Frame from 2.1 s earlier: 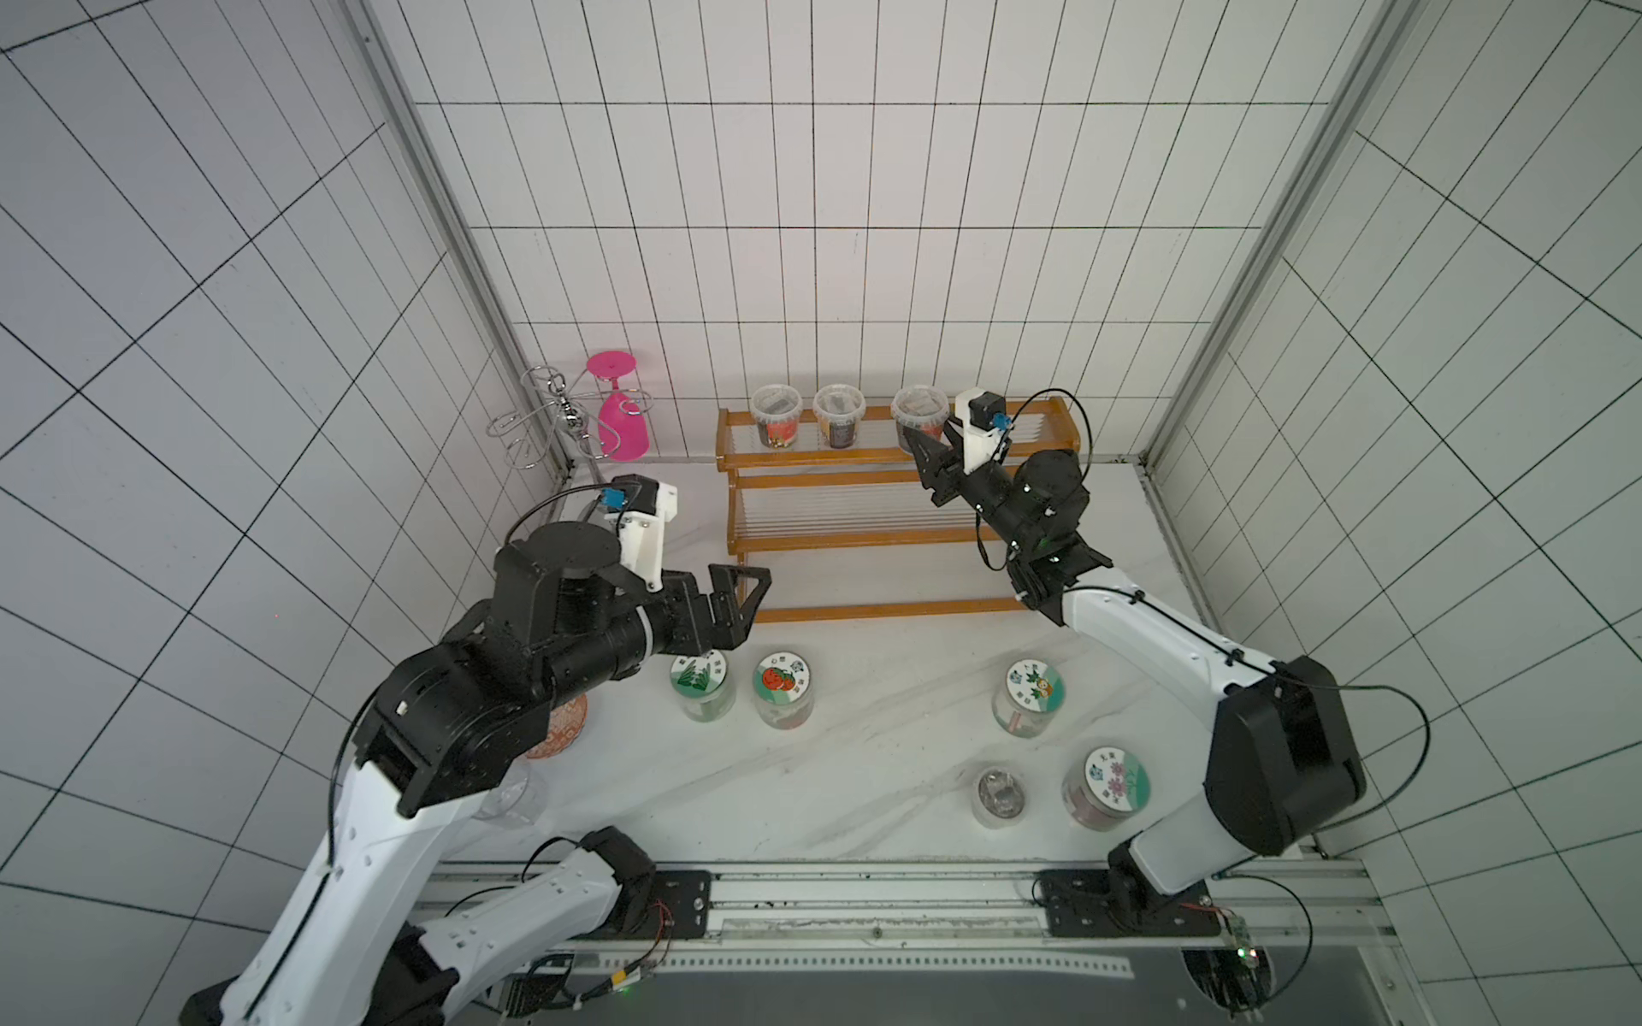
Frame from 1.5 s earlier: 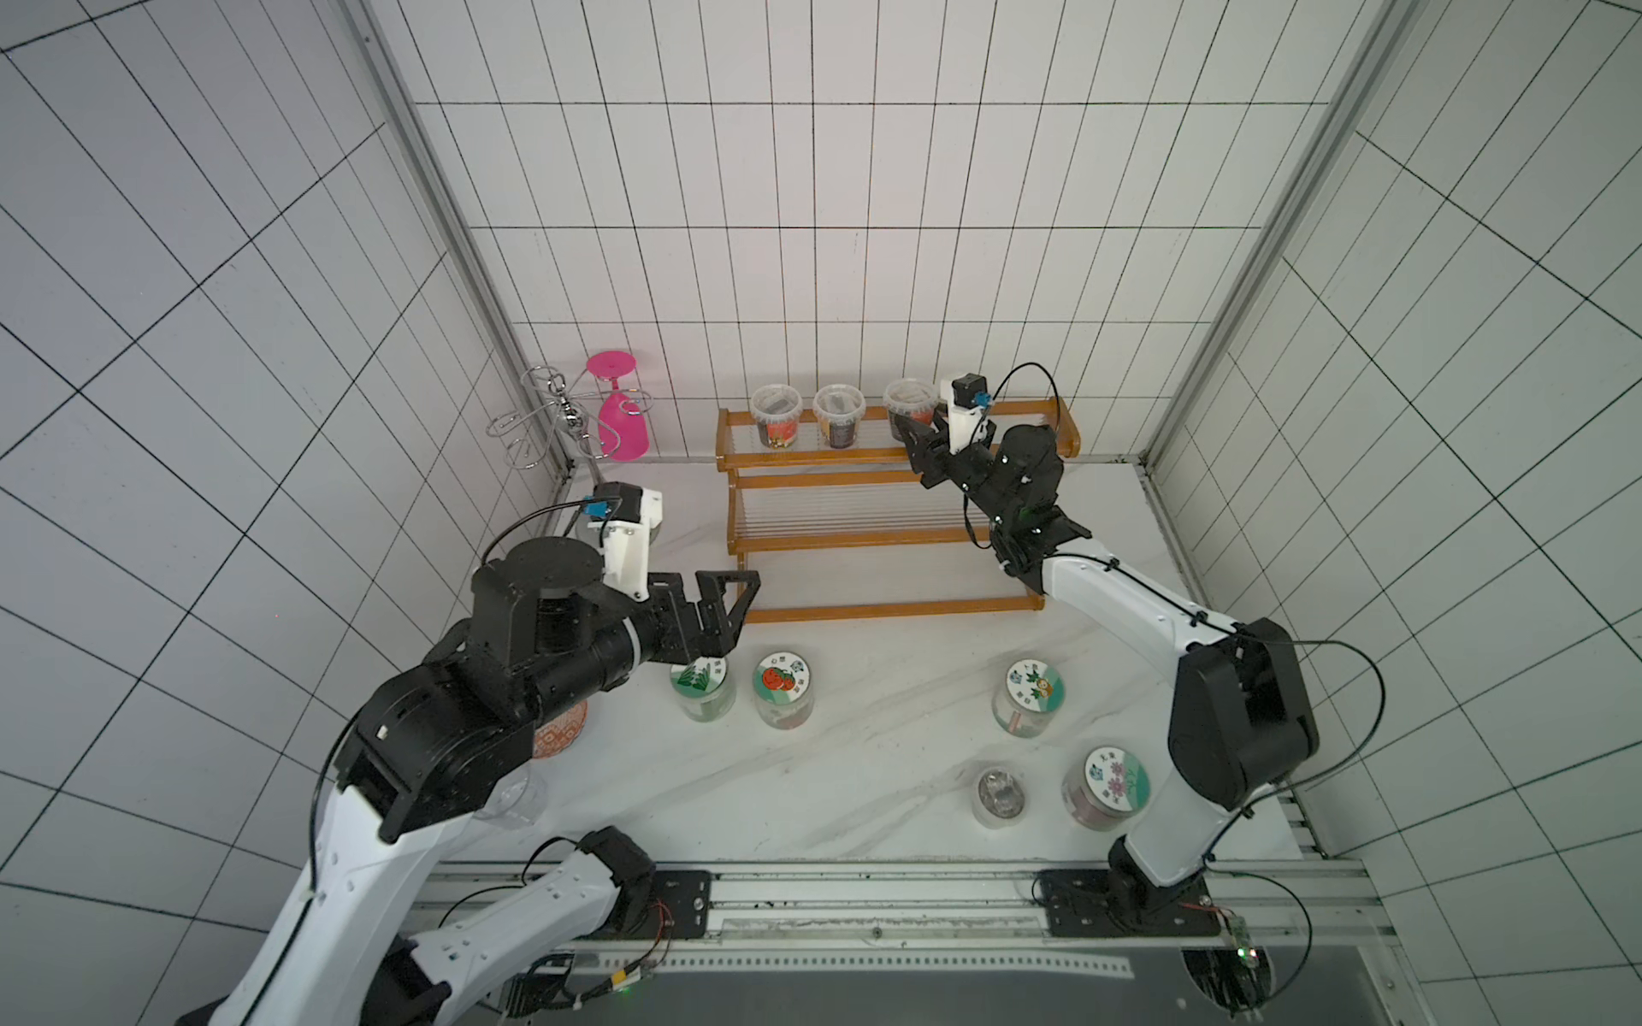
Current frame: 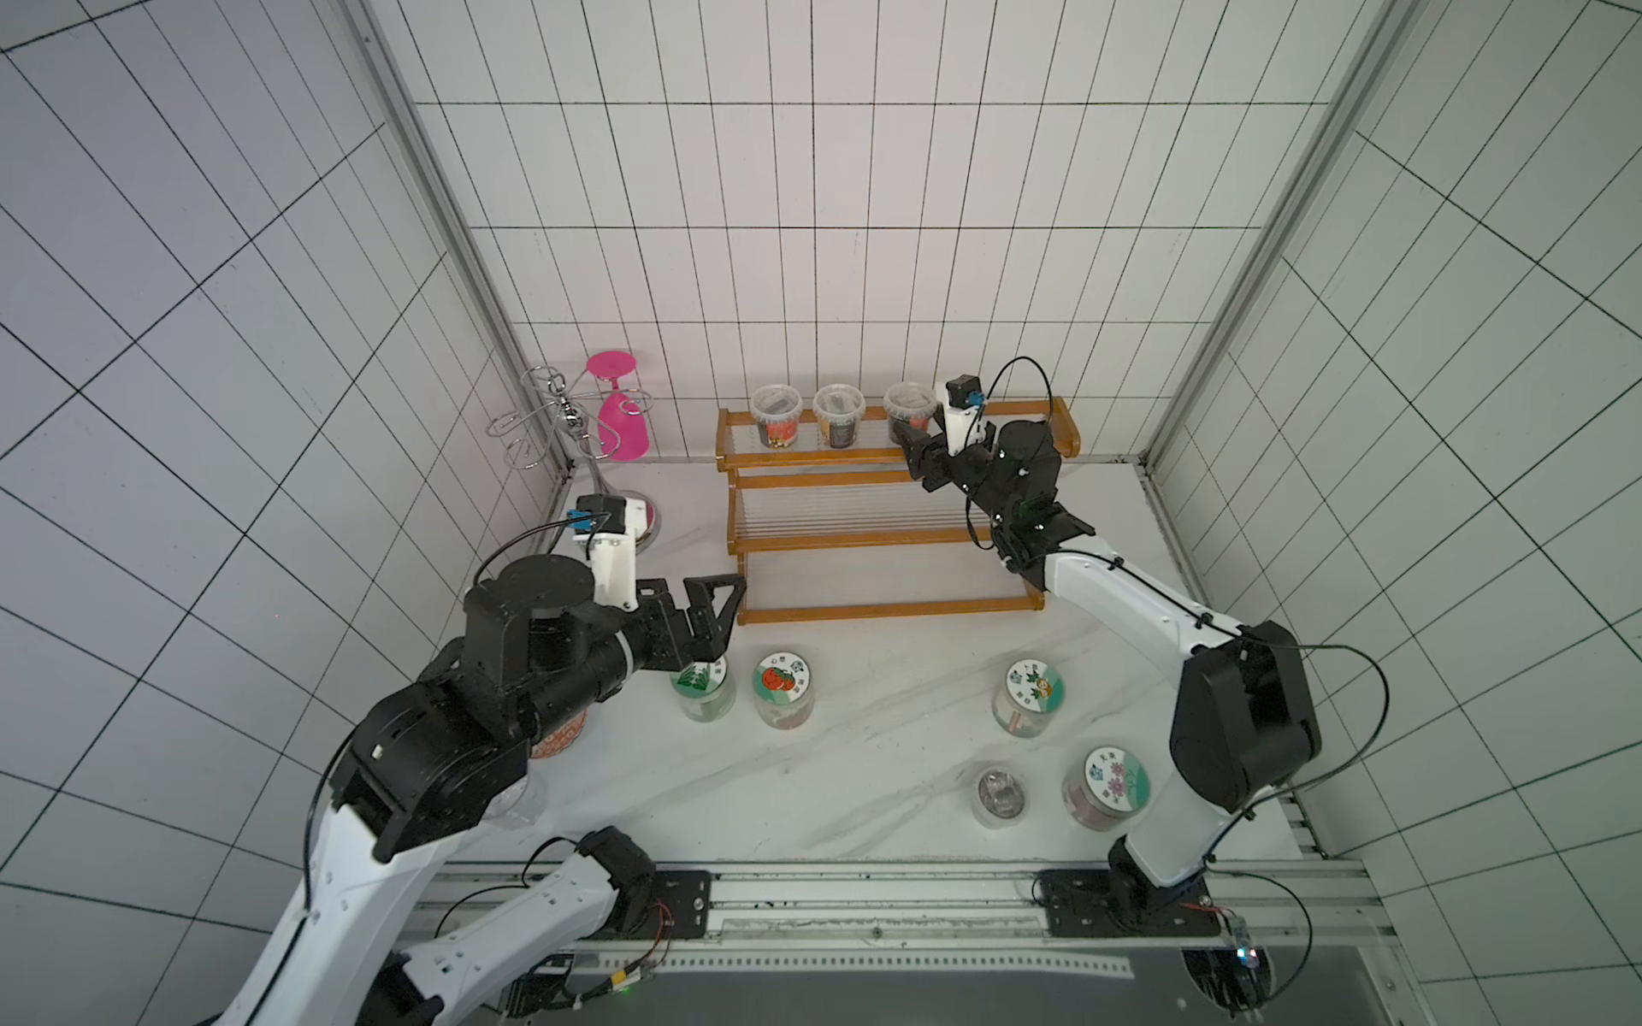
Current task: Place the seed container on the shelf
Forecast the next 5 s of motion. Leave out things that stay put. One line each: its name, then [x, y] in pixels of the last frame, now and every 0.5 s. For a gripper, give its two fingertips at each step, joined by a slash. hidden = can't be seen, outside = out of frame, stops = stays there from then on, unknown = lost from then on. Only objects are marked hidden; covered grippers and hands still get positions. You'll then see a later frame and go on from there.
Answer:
small clear seed cup with purple label: [995, 795] [995, 795] [995, 795] [995, 795] [995, 795] [995, 795] [995, 795] hidden hidden [957, 716] [883, 641]
robot's left gripper: [670, 584]/[744, 581] [669, 584]/[743, 582] [701, 587]/[771, 589] [812, 619]/[877, 647] [914, 711]/[978, 775] [930, 767]/[983, 834] [957, 776]/[1004, 846] [967, 760]/[1015, 825] [976, 766]/[1010, 811] [938, 699]/[977, 736] [865, 632]/[905, 660]
robot's right gripper: [899, 422]/[934, 406] [894, 427]/[941, 406] [935, 443]/[989, 416] [1004, 529]/[1070, 507] [1046, 607]/[1116, 612] [1094, 651]/[1172, 670] [1098, 655]/[1176, 675] [1096, 657]/[1174, 676] [1089, 658]/[1167, 675] [1042, 655]/[1105, 648] [969, 651]/[1003, 606]

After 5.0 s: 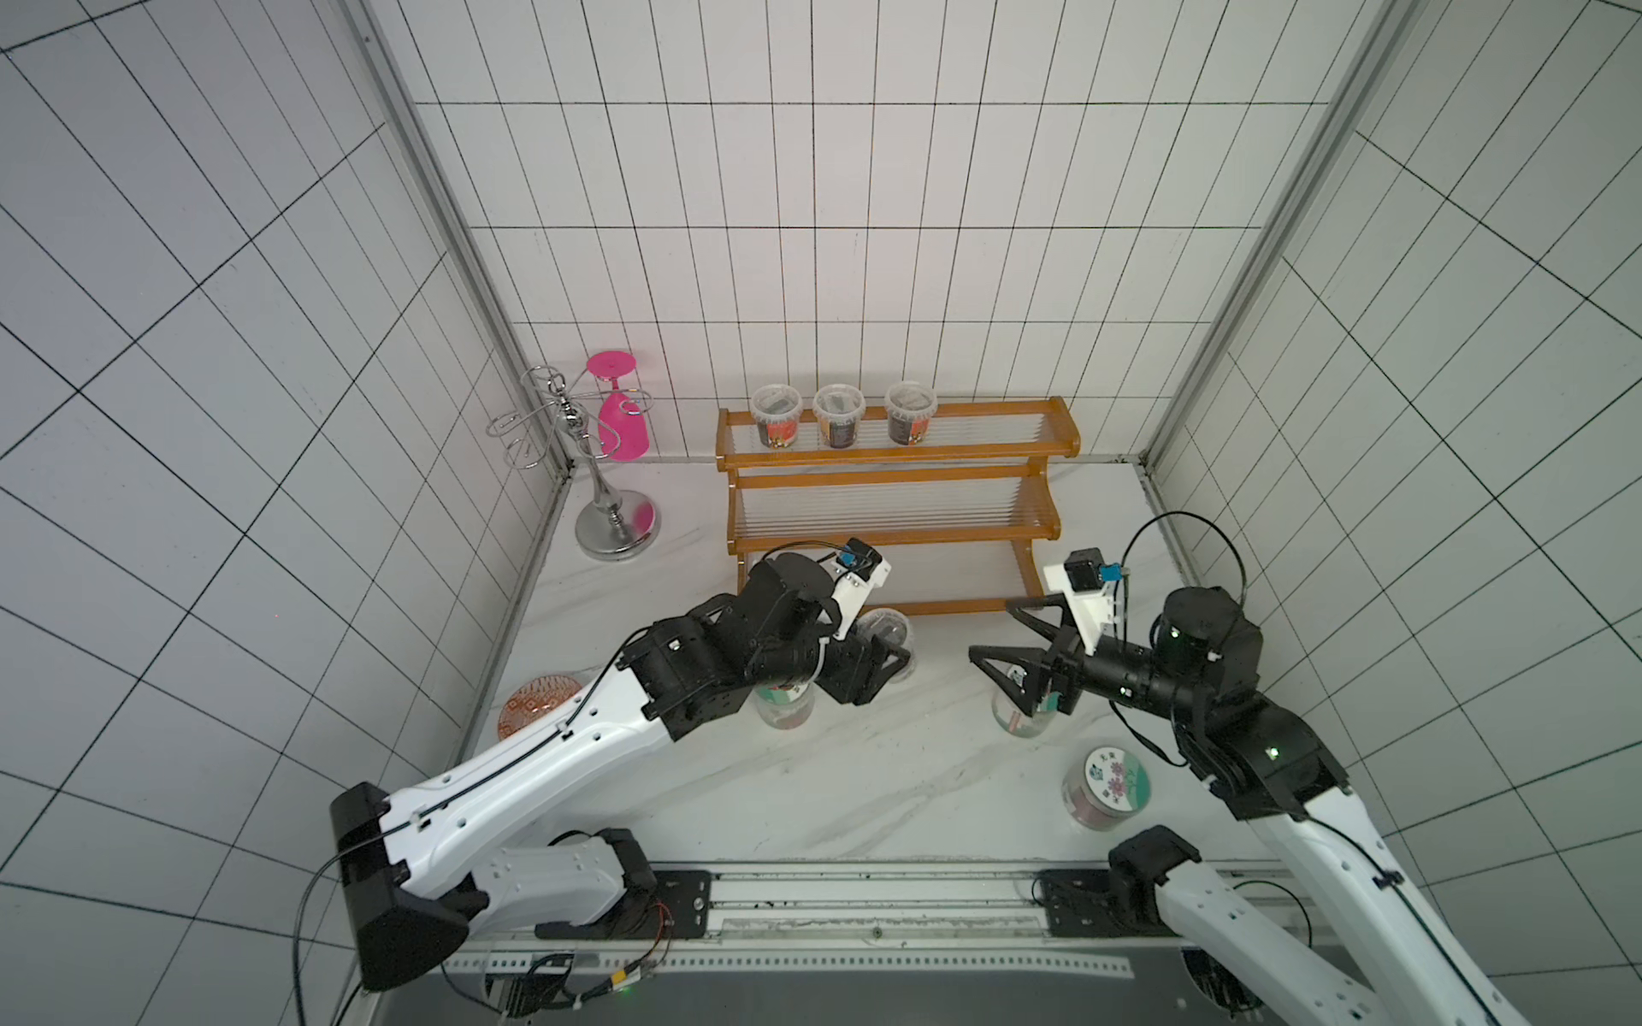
small clear seed cup with purple label: [883, 641] [888, 634] [893, 644] [899, 646] [901, 647] [907, 637] [931, 568] [980, 468] [1010, 422] [1003, 416] [997, 409]
robot's left gripper: [865, 632]/[905, 660] [874, 618]/[907, 662] [881, 626]/[908, 675] [886, 627]/[912, 676] [888, 627]/[914, 676] [869, 579]/[916, 652] [806, 563]/[864, 633] [791, 555]/[853, 622] [776, 553]/[840, 619] [765, 551]/[832, 615] [761, 549]/[829, 611]
robot's right gripper: [969, 651]/[1003, 606] [935, 664]/[944, 592] [925, 684]/[919, 606] [910, 688]/[901, 626] [910, 678]/[903, 634] [915, 674]/[911, 632] [930, 585]/[946, 551] [979, 477]/[1007, 461] [1002, 428]/[1033, 417] [991, 419]/[1022, 409] [978, 419]/[1019, 405]

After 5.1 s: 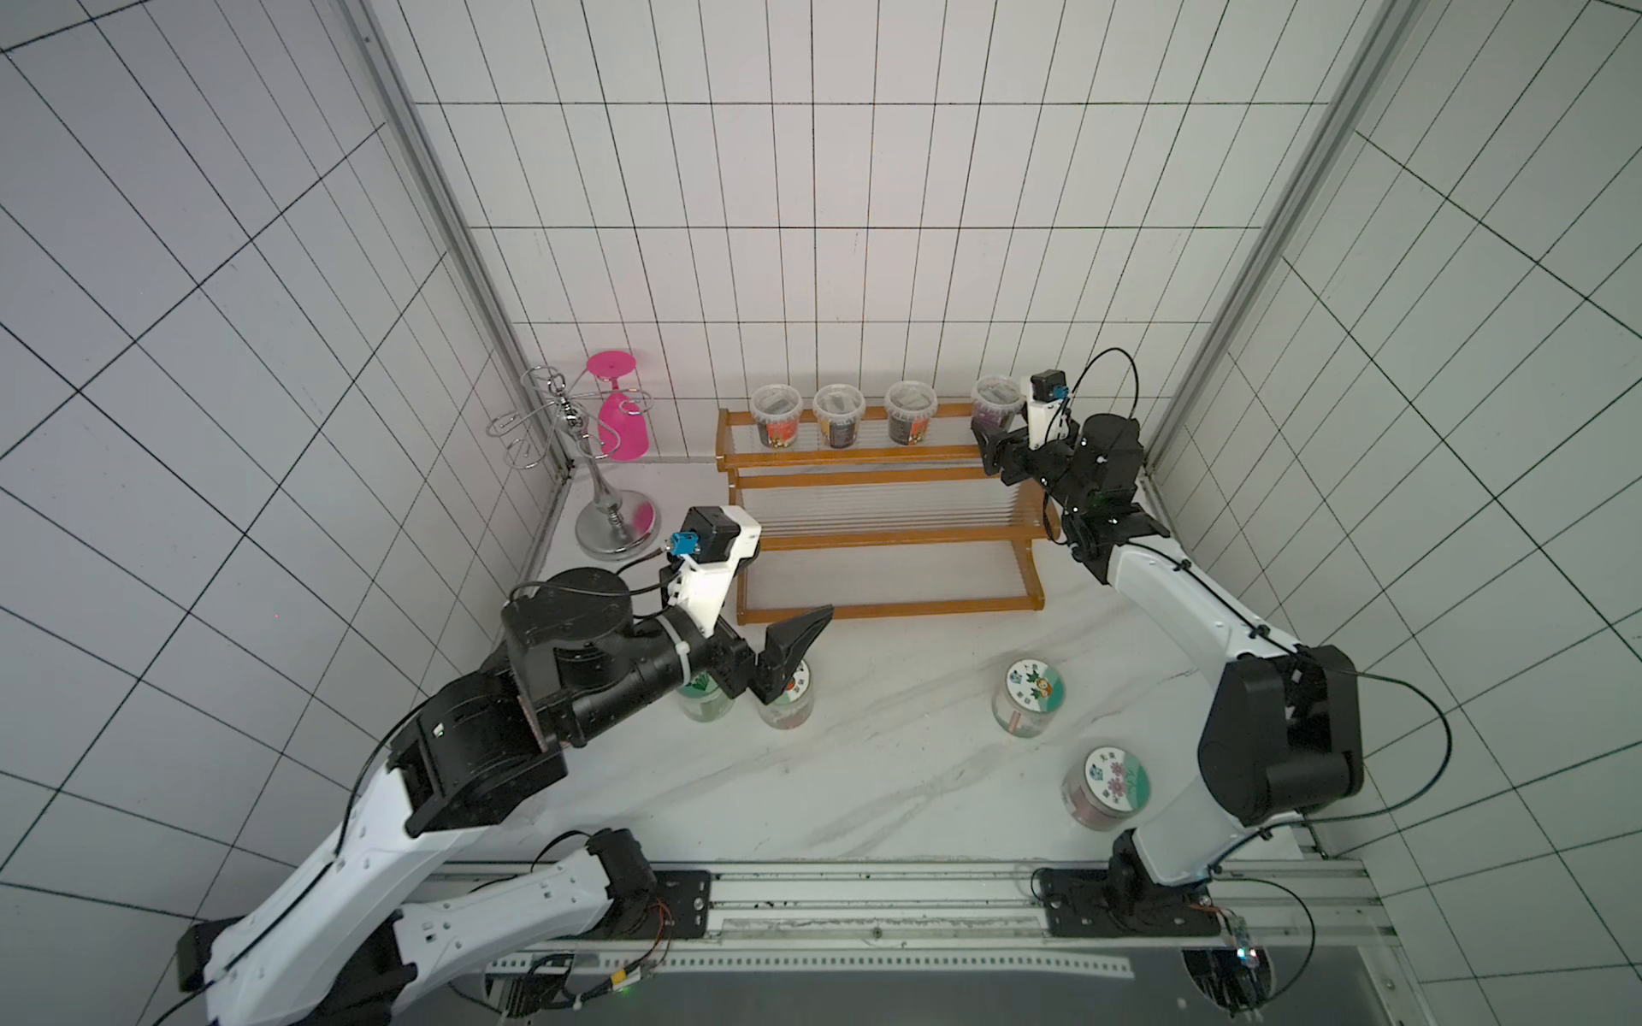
seed jar with tomato picture lid: [783, 687] [783, 687] [783, 687] [783, 687] [783, 687] [783, 687] [783, 687] [783, 687] [789, 679] [836, 631] [873, 659]
robot's left gripper: [761, 549]/[829, 611] [763, 561]/[832, 616] [743, 604]/[817, 630] [699, 595]/[779, 614] [732, 644]/[804, 661] [658, 663]/[728, 643] [653, 667]/[722, 645] [648, 662]/[718, 642] [646, 656]/[716, 638] [716, 614]/[776, 621] [832, 625]/[872, 680]
robot's right gripper: [975, 420]/[1021, 404] [993, 423]/[1054, 399] [1026, 499]/[1089, 486] [925, 621]/[977, 610] [868, 664]/[917, 637] [835, 698]/[883, 661] [781, 713]/[820, 658] [765, 708]/[803, 652] [767, 704]/[797, 659] [823, 645]/[857, 601] [880, 677]/[903, 623]

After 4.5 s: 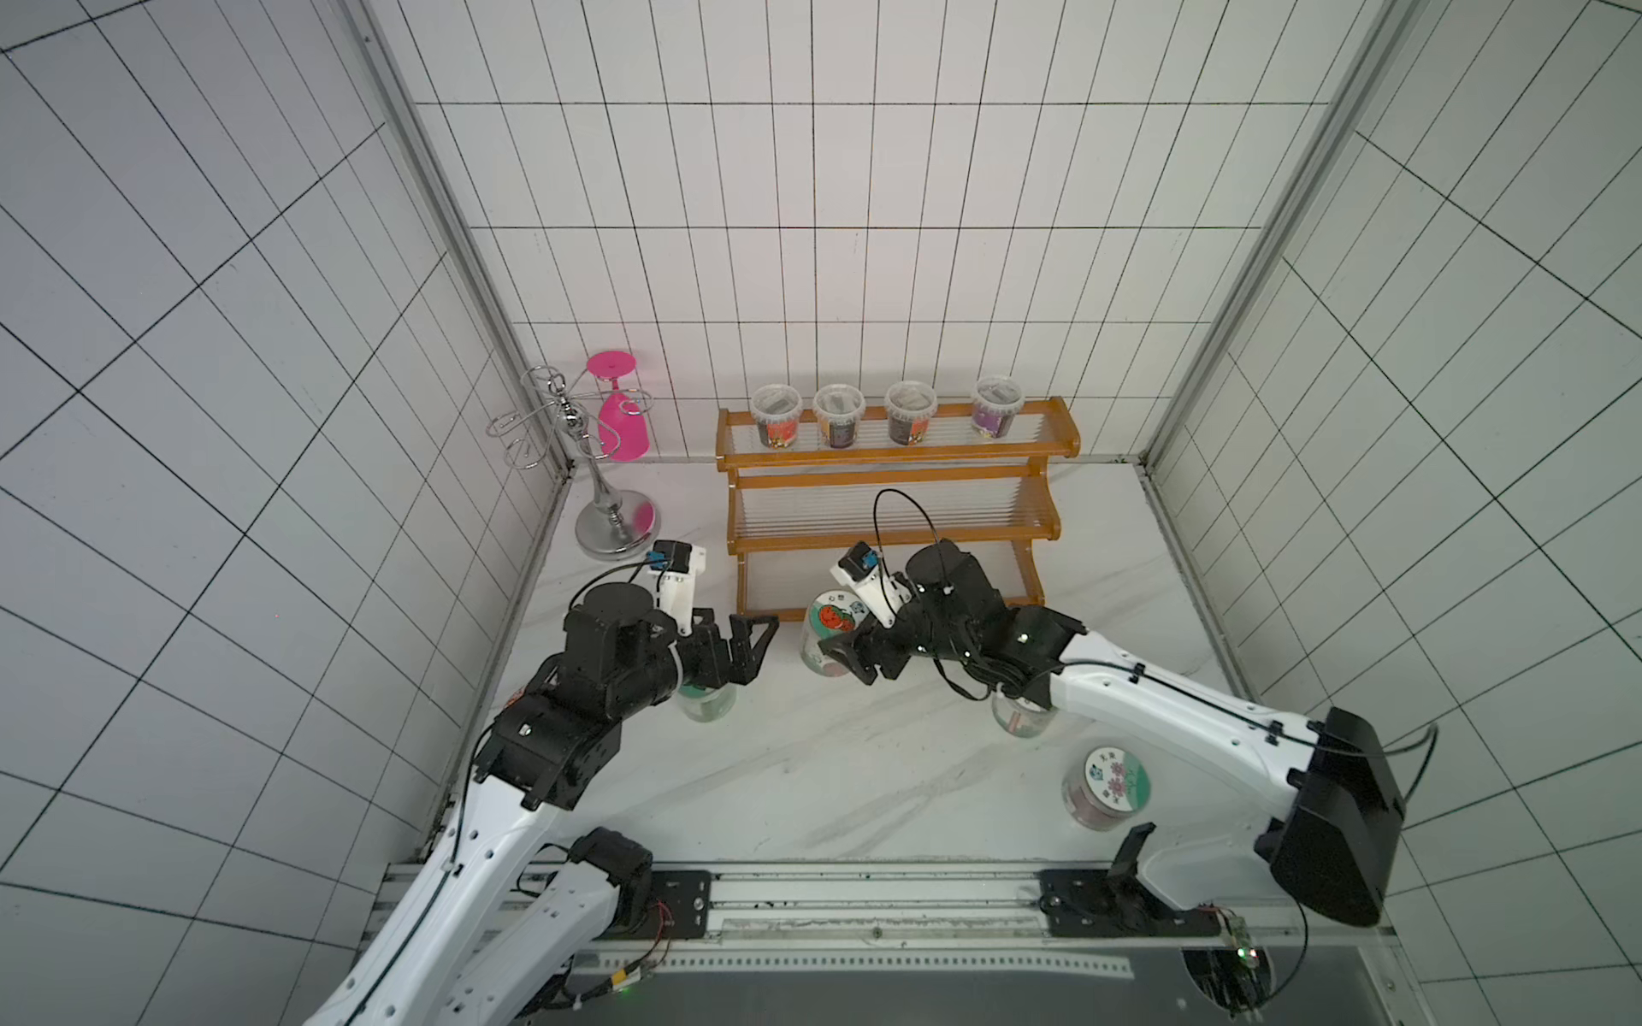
seed jar with tomato picture lid: [836, 631] [873, 659] [904, 685] [903, 692] [870, 647] [775, 561] [779, 532] [782, 506] stops
robot's left gripper: [716, 614]/[776, 621] [832, 625]/[872, 680] [885, 660]/[908, 730] [902, 684]/[914, 740] [864, 642]/[896, 686] [750, 565]/[802, 570] [745, 534]/[797, 534] [761, 514]/[811, 514] [754, 501]/[803, 500] stops
robot's right gripper: [823, 645]/[857, 601] [880, 677]/[903, 623] [902, 709]/[915, 648] [905, 722]/[914, 660] [914, 670]/[949, 602] [940, 626]/[996, 573] [939, 632]/[994, 582] stops

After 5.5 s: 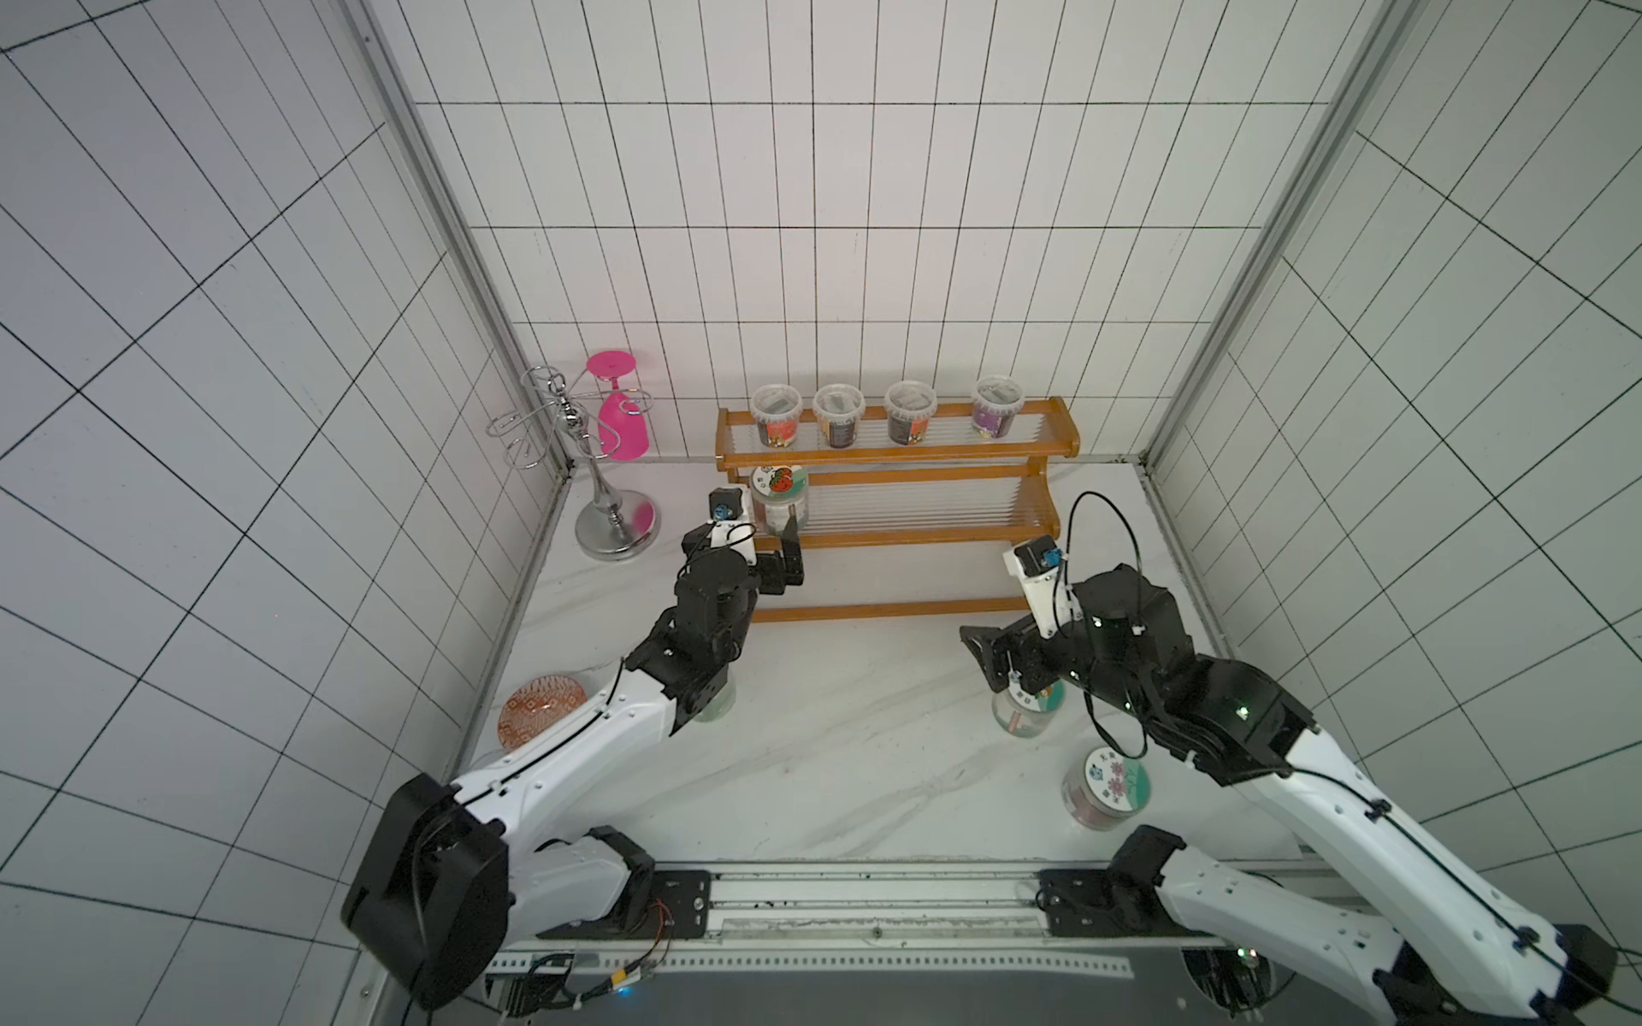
seed jar with orange label and green-white lid: [1026, 695] [1026, 695] [1026, 695] [1026, 695] [1024, 692] [1009, 664] [979, 664] [950, 664] [933, 670] [927, 674] [907, 658]
robot's left gripper: [721, 520]/[791, 522] [736, 574]/[799, 578] [769, 601]/[826, 612] [767, 607]/[824, 619] [765, 608]/[822, 620] [790, 610]/[846, 637] [873, 624]/[913, 689] [900, 643]/[929, 716] [924, 651]/[949, 725] [933, 659]/[949, 712] [911, 639]/[937, 689]
robot's right gripper: [963, 632]/[1027, 598] [994, 660]/[1066, 649] [1000, 688]/[1069, 689] [999, 688]/[1066, 692] [1000, 691]/[1056, 692] [986, 659]/[1042, 652] [959, 644]/[1011, 616] [937, 676]/[981, 636] [924, 694]/[963, 652] [922, 697]/[961, 653] [933, 651]/[990, 601]

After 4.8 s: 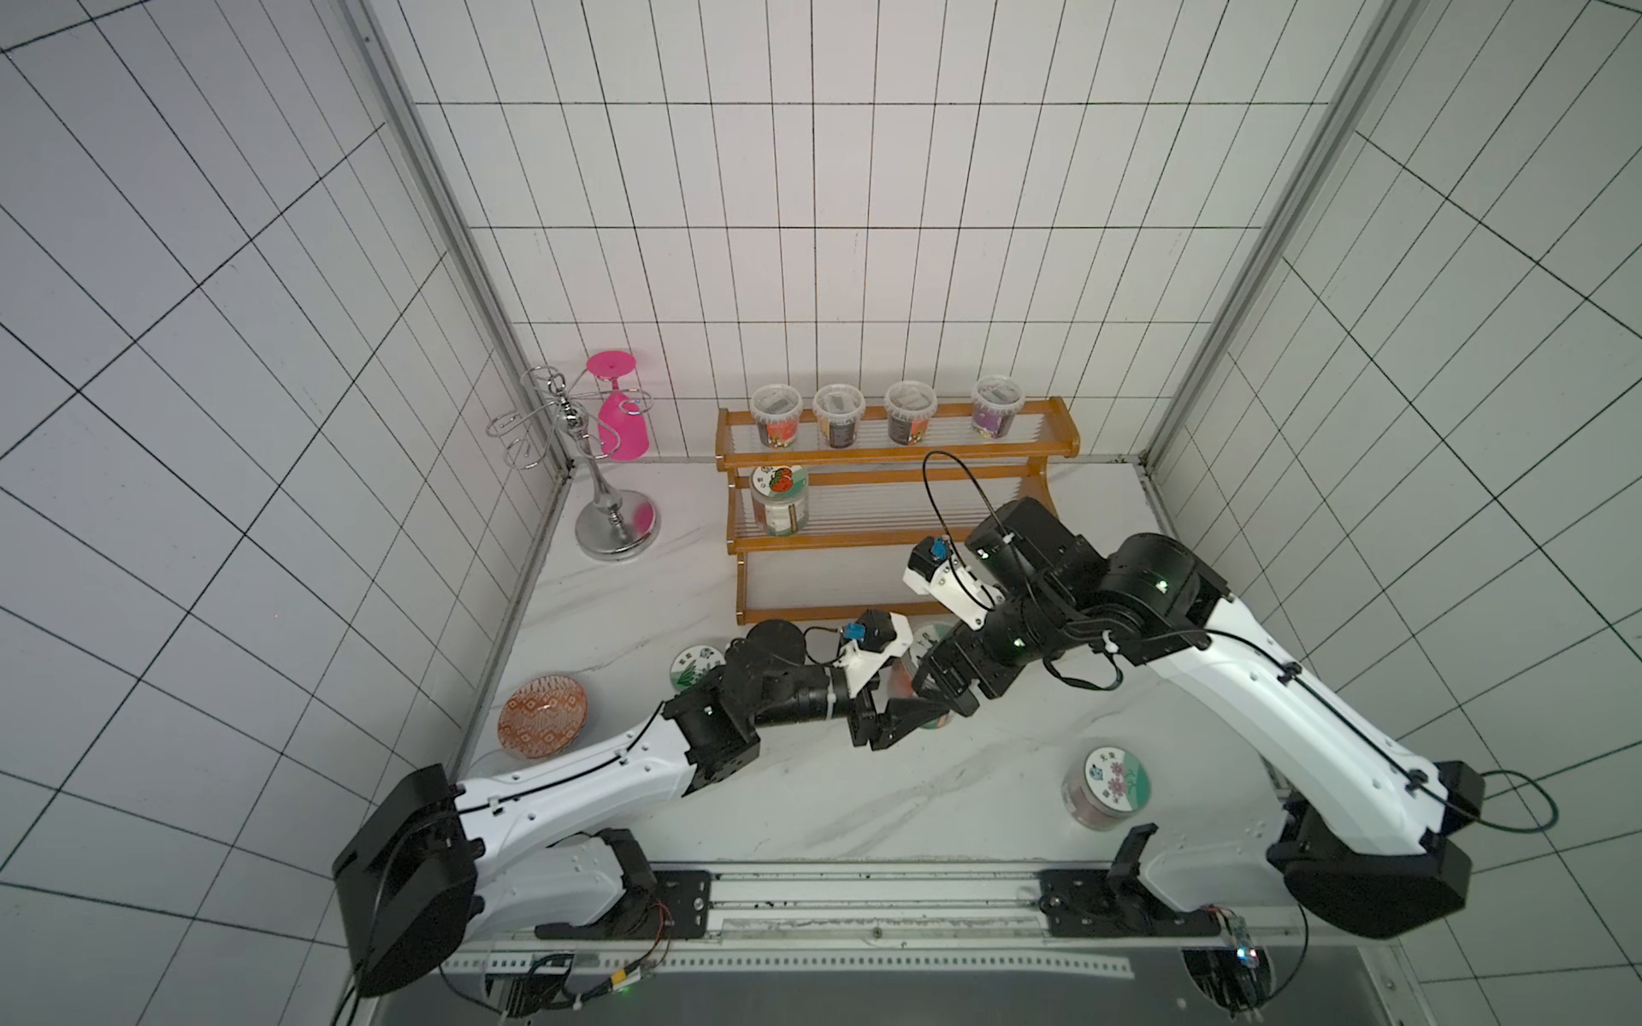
seed jar with orange label and green-white lid: [924, 677] [883, 628] [847, 572] [849, 524] [852, 505] [854, 505] [850, 495] stops
robot's left gripper: [927, 652]/[946, 706] [869, 615]/[907, 651] [827, 570]/[874, 583] [827, 525]/[875, 533] [831, 506]/[878, 513] [834, 503]/[880, 509] [828, 490]/[872, 495] [826, 488]/[887, 495] [825, 501]/[890, 511] [765, 515]/[837, 518] [666, 618]/[736, 599]
robot's right gripper: [919, 685]/[965, 637] [994, 606]/[1068, 569] [998, 614]/[1074, 586] [1007, 622]/[1084, 597] [1012, 623]/[1088, 599] [1010, 631]/[1085, 607] [1013, 632]/[1087, 608] [1016, 631]/[1091, 608] [1014, 633]/[1088, 610] [988, 652]/[1053, 621] [952, 660]/[1009, 623]

